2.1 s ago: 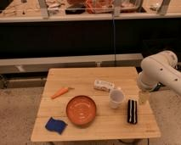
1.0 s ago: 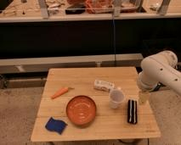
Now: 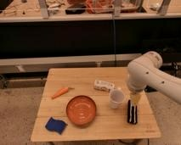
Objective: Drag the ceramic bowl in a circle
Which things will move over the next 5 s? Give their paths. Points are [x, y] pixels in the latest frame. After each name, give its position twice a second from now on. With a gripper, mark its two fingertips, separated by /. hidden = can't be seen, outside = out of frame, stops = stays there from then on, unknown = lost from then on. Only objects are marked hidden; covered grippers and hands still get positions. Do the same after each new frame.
robot's right gripper: [132, 105]/[125, 85] [128, 107]/[118, 87] [125, 108]/[113, 88] [123, 108]/[108, 91] [122, 108]/[105, 92] [121, 108]/[103, 95] [119, 108]/[100, 96] [117, 108]/[97, 98] [116, 108]/[96, 100] [116, 108]/[95, 101] [115, 107]/[95, 103]

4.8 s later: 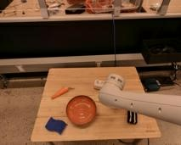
terracotta ceramic bowl: [81, 111] [81, 111] [81, 111] [81, 111] [81, 111] [81, 111] [81, 111] [82, 110] [83, 110] [80, 109] [77, 109]
robot's right gripper: [116, 107]/[95, 102] [115, 108]/[95, 104] [113, 108]/[93, 106] [111, 108]/[91, 107] [109, 109]/[89, 109] [107, 109]/[88, 109] [107, 109]/[89, 109] [106, 109]/[91, 110] [101, 109]/[96, 110] [95, 106]/[93, 107] [91, 105]/[89, 105]

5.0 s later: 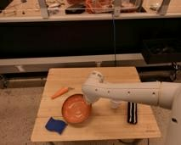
terracotta ceramic bowl: [77, 109] [76, 107] [77, 103] [77, 98] [80, 97] [85, 98] [89, 100] [88, 103] [86, 107] [85, 108] [82, 108]
translucent plastic cup: [116, 98] [116, 98] [116, 98] [116, 98] [116, 98] [116, 98] [119, 100] stops
robot's right gripper: [91, 105]/[89, 105] [90, 102]/[88, 103] [90, 97]/[89, 98] [90, 93]/[89, 94] [92, 93]/[91, 93] [98, 95]/[97, 96] [103, 98]/[102, 98] [103, 102]/[102, 102] [100, 104]/[99, 104] [98, 104]/[97, 104] [96, 103]/[95, 104]

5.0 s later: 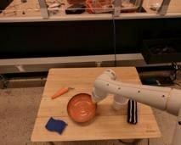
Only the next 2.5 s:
terracotta ceramic bowl: [82, 108] [78, 107] [77, 104] [78, 101] [81, 99] [86, 100]
robot's right gripper: [96, 103]/[95, 104] [91, 102]/[90, 103] [89, 98]/[88, 99] [90, 95]/[89, 95] [95, 95]/[94, 96] [100, 96]/[99, 97]

